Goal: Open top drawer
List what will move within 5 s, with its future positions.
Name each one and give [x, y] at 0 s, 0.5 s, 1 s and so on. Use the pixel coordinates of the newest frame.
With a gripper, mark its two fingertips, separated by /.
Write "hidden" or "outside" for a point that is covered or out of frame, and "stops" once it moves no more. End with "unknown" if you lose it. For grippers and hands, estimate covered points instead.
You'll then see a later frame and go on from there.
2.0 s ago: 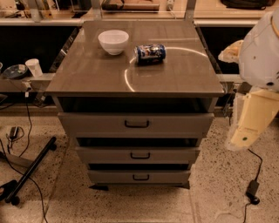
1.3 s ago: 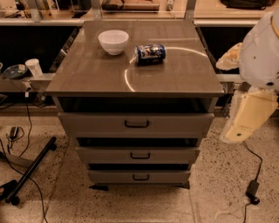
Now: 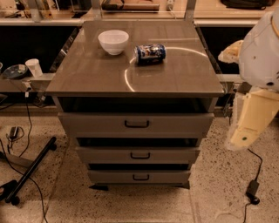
robot gripper with yellow fingers: [220, 57]/[230, 146] [219, 54]/[229, 149] [215, 59]/[225, 152] [212, 68]/[219, 157] [209, 78]/[212, 161] [207, 87]/[208, 163] [205, 95]/[205, 165] [203, 102]/[203, 168] [201, 110]/[200, 172] [199, 118]/[197, 177] [197, 121]/[195, 179]

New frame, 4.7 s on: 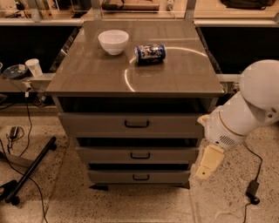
robot gripper with yellow fingers: [198, 120]/[197, 178] [197, 122]/[194, 179] [196, 123]/[191, 181] [196, 121]/[189, 181] [195, 119]/[187, 181] [193, 117]/[185, 179] [191, 113]/[183, 173] [188, 110]/[180, 167] [187, 109]/[179, 164] [187, 111]/[178, 164] [185, 112]/[176, 163]

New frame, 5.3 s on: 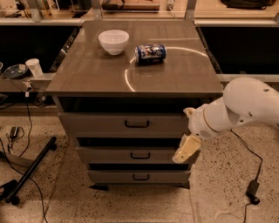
gray drawer with black handle: [136, 117] [136, 117] [136, 117] [136, 117] [136, 117] [136, 117] [136, 117] [136, 118] [136, 119] [136, 122] [136, 125]
robot gripper with yellow fingers: [184, 110]/[174, 160] [182, 108]/[172, 155] [181, 106]/[171, 151] [179, 105]/[169, 148] [177, 104]/[167, 144] [178, 106]/[167, 146] [178, 108]/[168, 148] [179, 109]/[170, 151] [180, 111]/[172, 154] [182, 115]/[175, 159] [185, 120]/[179, 165]

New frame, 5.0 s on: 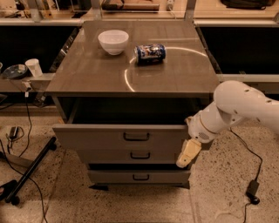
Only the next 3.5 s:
gray drawer with black handle: [136, 125] [136, 128] [136, 132] [135, 138] [135, 140] [135, 142] stops
robot gripper with yellow fingers: [185, 120]/[179, 165] [189, 125]/[183, 173] [194, 131]/[187, 181] [200, 142]/[197, 198] [199, 146]/[199, 206] [198, 150]/[200, 214] [198, 151]/[200, 215] [199, 154]/[203, 219]

